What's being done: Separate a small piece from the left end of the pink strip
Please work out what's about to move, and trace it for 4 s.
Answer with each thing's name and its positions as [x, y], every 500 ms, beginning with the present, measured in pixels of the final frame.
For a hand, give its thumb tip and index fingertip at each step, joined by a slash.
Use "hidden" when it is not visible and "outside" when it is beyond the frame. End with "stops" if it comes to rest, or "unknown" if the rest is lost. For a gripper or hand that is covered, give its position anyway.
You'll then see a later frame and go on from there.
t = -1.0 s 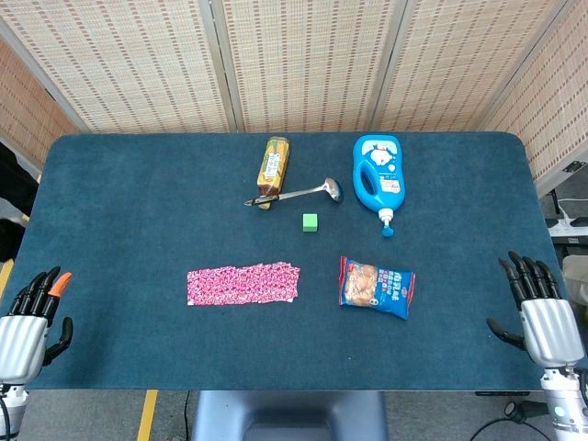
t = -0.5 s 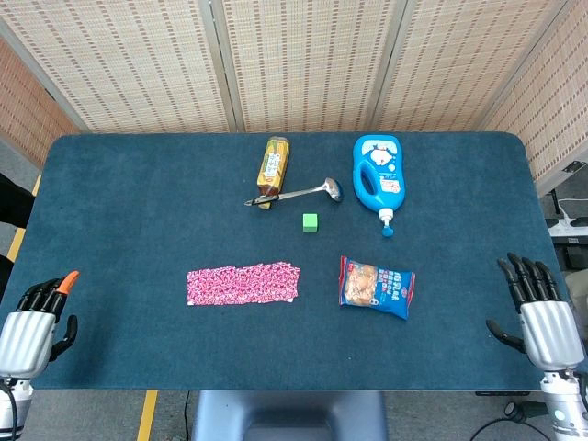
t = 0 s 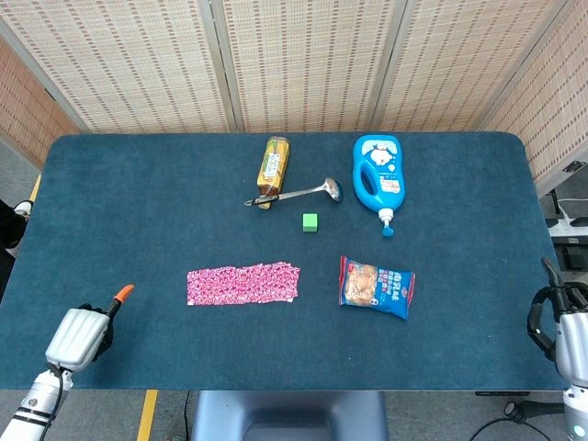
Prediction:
pink patterned card: [198, 288] [198, 288] [198, 288] [196, 286] [176, 280] [144, 278] stops
pink patterned card: [205, 287] [205, 287] [205, 287] [205, 287] [205, 287] [205, 287] [205, 287] [205, 286] [191, 275]
left robot hand: [111, 325]/[132, 286] [157, 325]/[179, 292] [180, 322]/[199, 294] [183, 321]/[201, 293] [168, 317]/[180, 288] [146, 316]/[154, 286] [173, 320]/[187, 291] [189, 322]/[205, 294] [181, 313]/[195, 284]
right robot hand: [538, 296]/[543, 259] [529, 306]/[514, 292] [515, 304]/[503, 301] [510, 304]/[499, 303] [508, 305]/[496, 304] stops

